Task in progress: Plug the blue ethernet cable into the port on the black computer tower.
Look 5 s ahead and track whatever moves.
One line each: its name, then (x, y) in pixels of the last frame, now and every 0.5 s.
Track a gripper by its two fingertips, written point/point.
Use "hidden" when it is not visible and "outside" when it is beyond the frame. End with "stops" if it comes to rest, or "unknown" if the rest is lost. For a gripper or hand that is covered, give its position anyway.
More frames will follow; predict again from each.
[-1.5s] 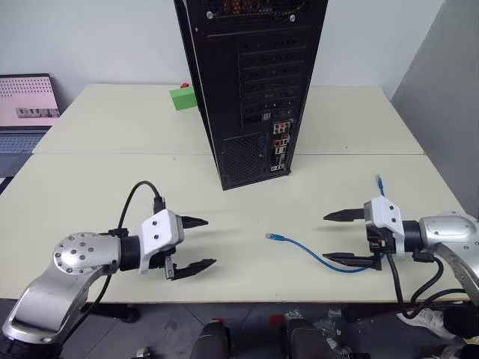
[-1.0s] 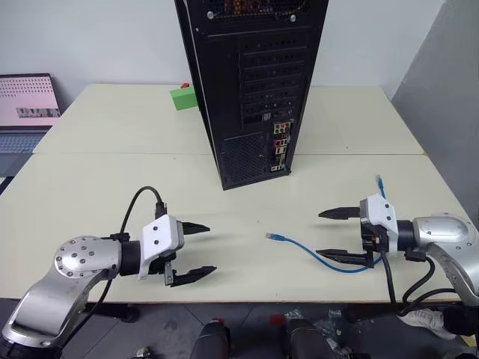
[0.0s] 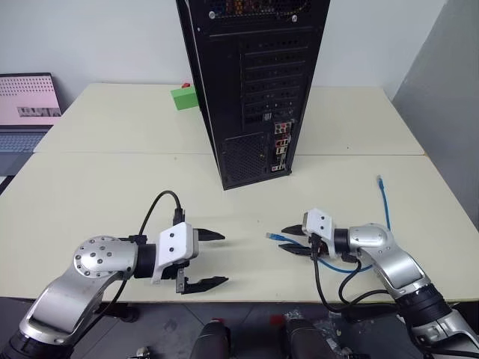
blue ethernet cable: (347, 241) (344, 241) (341, 240) (338, 240) (338, 240) (338, 239) (339, 236) stops
left gripper: (225, 237)/(228, 278) (237, 236)/(239, 268) (249, 234)/(250, 258) (260, 237)/(260, 248) (260, 239)/(259, 245) (262, 232)/(260, 241) (265, 226)/(262, 234) (266, 221)/(263, 229) stops
right gripper: (281, 230)/(278, 245) (275, 233)/(273, 245) (270, 236)/(269, 244) (265, 239)/(264, 245) (263, 237)/(263, 247) (284, 215)/(281, 244) (273, 219)/(267, 240) (266, 221)/(259, 236) (266, 222)/(261, 231) stops

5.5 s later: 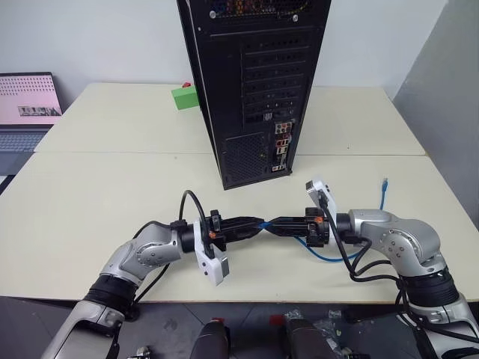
blue ethernet cable: (339, 233) (339, 232) (339, 210) (340, 204) (339, 203) (338, 203) (338, 203) (338, 202) (335, 201) (333, 200) (330, 198)
left gripper: (264, 220)/(263, 227) (249, 206)/(254, 232) (223, 167)/(257, 184) (221, 160)/(261, 178) stops
right gripper: (267, 222)/(265, 227) (273, 215)/(271, 219) (290, 165)/(287, 168) (289, 154)/(286, 157) (287, 151)/(284, 154) (287, 149)/(284, 152) (287, 148)/(284, 151) (285, 148)/(282, 151) (283, 147)/(280, 150) (281, 147)/(278, 150) (278, 146)/(275, 149)

